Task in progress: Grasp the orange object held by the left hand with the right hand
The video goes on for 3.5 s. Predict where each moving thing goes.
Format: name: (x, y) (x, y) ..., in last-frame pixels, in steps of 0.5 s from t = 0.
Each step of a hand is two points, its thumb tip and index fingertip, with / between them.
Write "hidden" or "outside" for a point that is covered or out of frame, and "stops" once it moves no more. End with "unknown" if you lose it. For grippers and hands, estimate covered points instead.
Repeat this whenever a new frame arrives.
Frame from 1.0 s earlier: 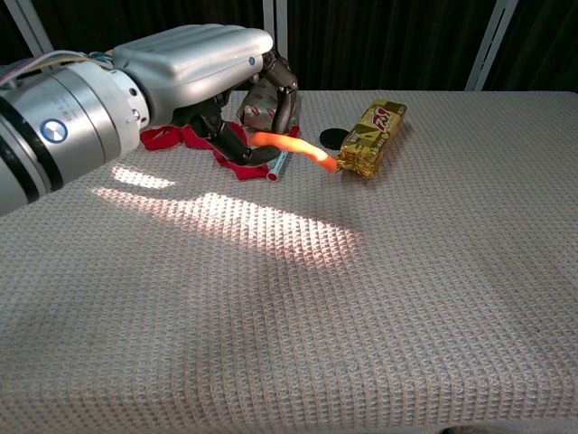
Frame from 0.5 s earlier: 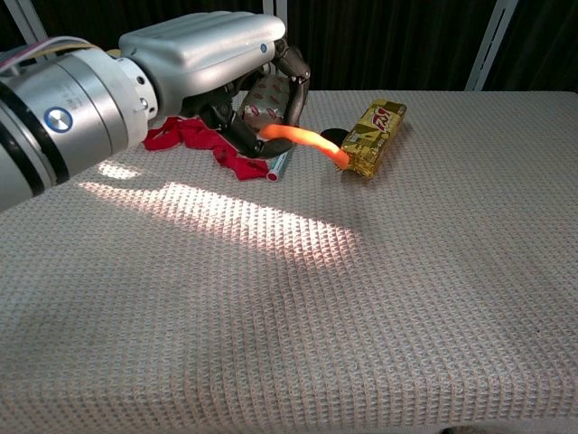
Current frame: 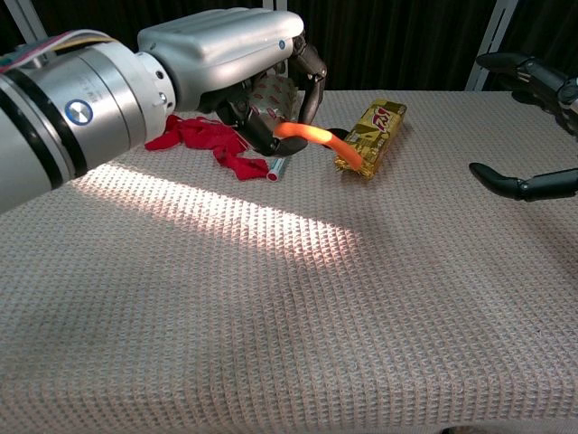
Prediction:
orange flexible stick: (320, 139) (317, 126) (314, 128) (314, 131) (315, 133) (313, 138) (316, 137) (326, 137)
left robot hand: (305, 141)/(302, 125) (303, 129)/(299, 112) (302, 132)/(298, 115) (302, 134)/(298, 118) (302, 138)/(298, 122) (302, 143)/(298, 127) (304, 142)/(300, 127) (309, 140)/(305, 124)
right robot hand: (471, 166)/(478, 60) (368, 190)/(368, 132) (338, 183)/(342, 144) (342, 167)/(343, 143) (343, 165)/(344, 144) (341, 165)/(345, 150) (345, 160)/(349, 146) (357, 156)/(359, 142)

